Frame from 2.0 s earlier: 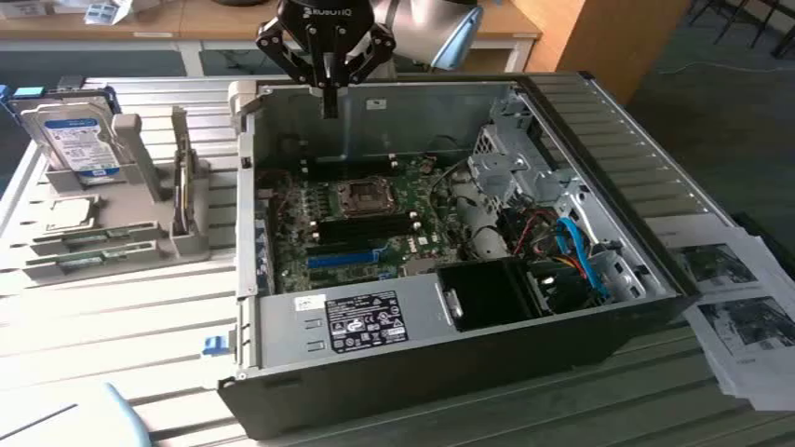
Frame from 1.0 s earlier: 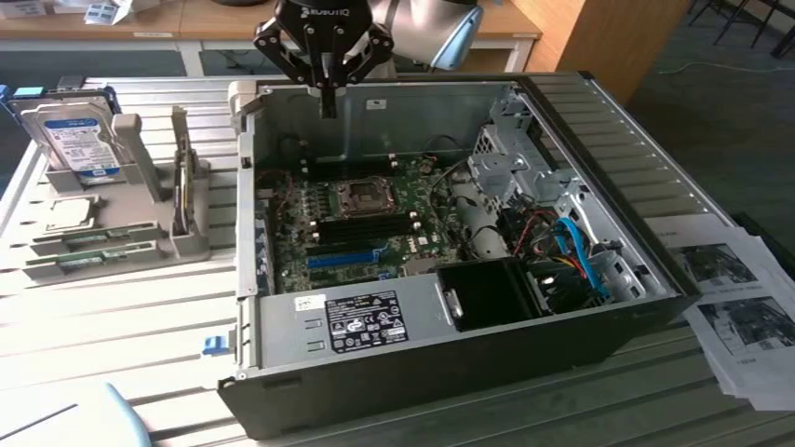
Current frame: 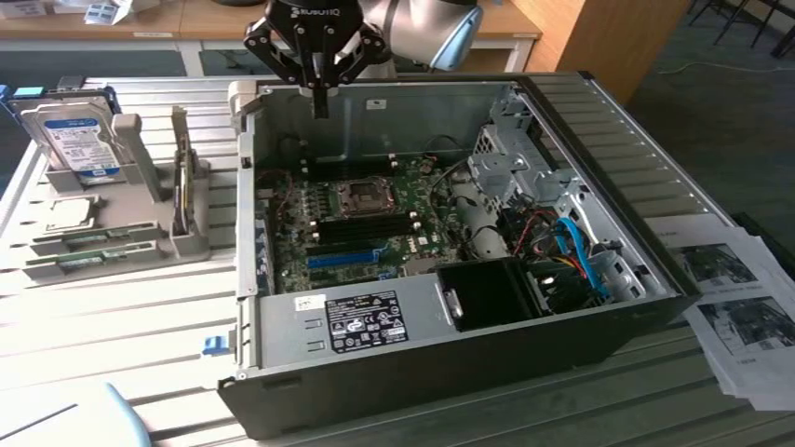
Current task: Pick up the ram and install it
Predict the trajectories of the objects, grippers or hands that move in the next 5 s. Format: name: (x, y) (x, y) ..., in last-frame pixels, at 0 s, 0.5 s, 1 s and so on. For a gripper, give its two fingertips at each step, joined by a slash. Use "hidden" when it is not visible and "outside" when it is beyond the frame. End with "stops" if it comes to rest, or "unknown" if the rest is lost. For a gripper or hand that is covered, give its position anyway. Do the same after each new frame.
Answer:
black Robotiq gripper: (318, 117)/(325, 117) (313, 117)/(320, 117) (308, 118)/(316, 118) (303, 118)/(310, 118) (296, 118)/(303, 118) (291, 118)/(298, 118) (285, 119)/(292, 119) (280, 119)/(287, 119) (272, 119)/(280, 119) (266, 119)/(273, 119) (258, 120)/(266, 120)

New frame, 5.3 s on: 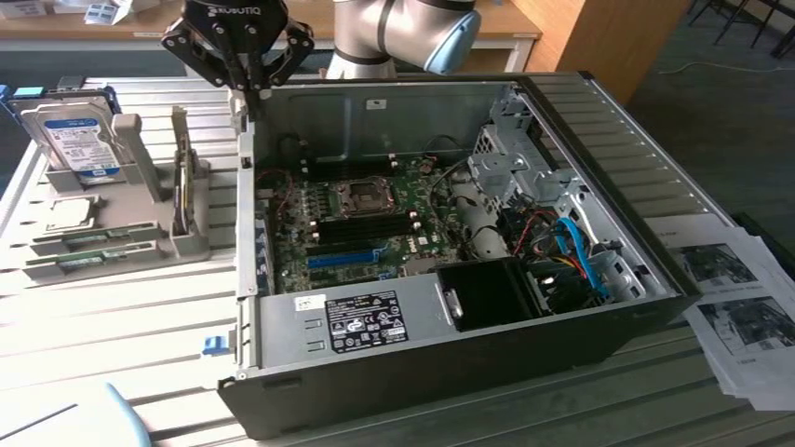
black Robotiq gripper: (253, 120)/(261, 120) (244, 121)/(252, 121) (235, 121)/(243, 121) (226, 122)/(235, 122) (218, 122)/(227, 122) (210, 123)/(218, 122) (202, 123)/(211, 123) (194, 123)/(202, 123) (185, 123)/(194, 123) (176, 124)/(185, 124) (167, 124)/(177, 124)

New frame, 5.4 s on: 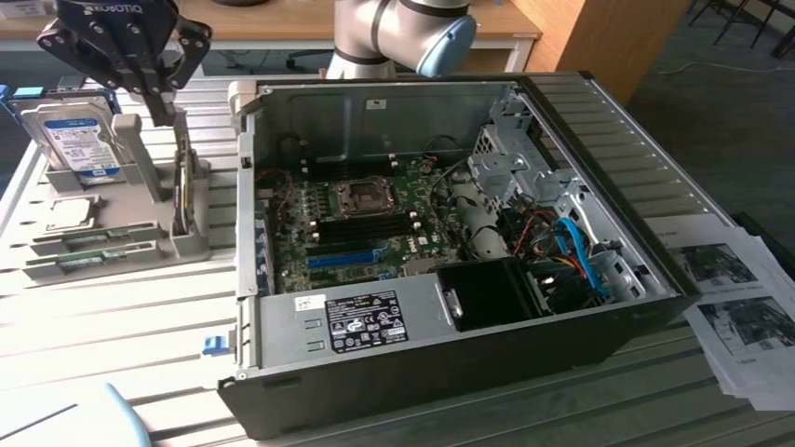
black Robotiq gripper: (160, 124)/(170, 124) (151, 125)/(160, 124) (141, 126)/(151, 125) (132, 127)/(142, 125) (121, 127)/(131, 126) (111, 128)/(121, 127) (101, 129)/(111, 127) (91, 129)/(101, 128) (80, 130)/(89, 128) (68, 130)/(78, 129) (57, 130)/(67, 129)

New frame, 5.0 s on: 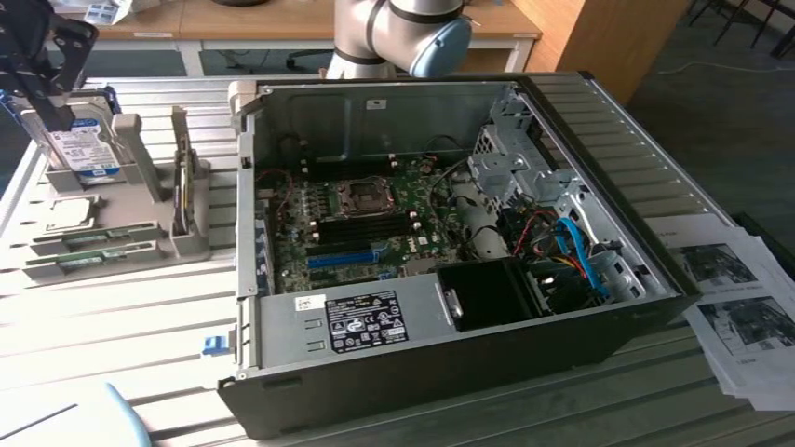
black Robotiq gripper: (57, 130)/(67, 129) (50, 131)/(60, 129) (44, 131)/(54, 130) (37, 131)/(47, 130) (30, 131)/(40, 130) (28, 131)/(38, 129) (29, 129)/(39, 128) (29, 127)/(39, 126) (31, 124)/(41, 123) (34, 120)/(43, 119) (36, 117)/(46, 115)

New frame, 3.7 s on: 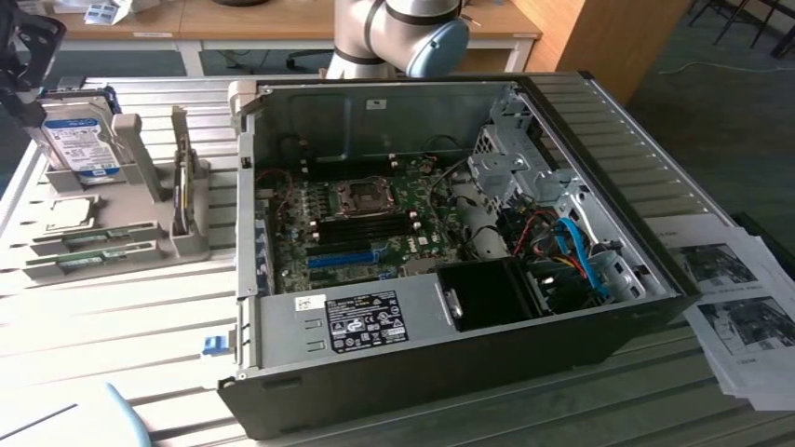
black Robotiq gripper: (30, 127)/(40, 125) (32, 123)/(42, 122) (34, 119)/(44, 118) (37, 115)/(47, 114) (39, 112)/(49, 111) (42, 109)/(52, 107) stops

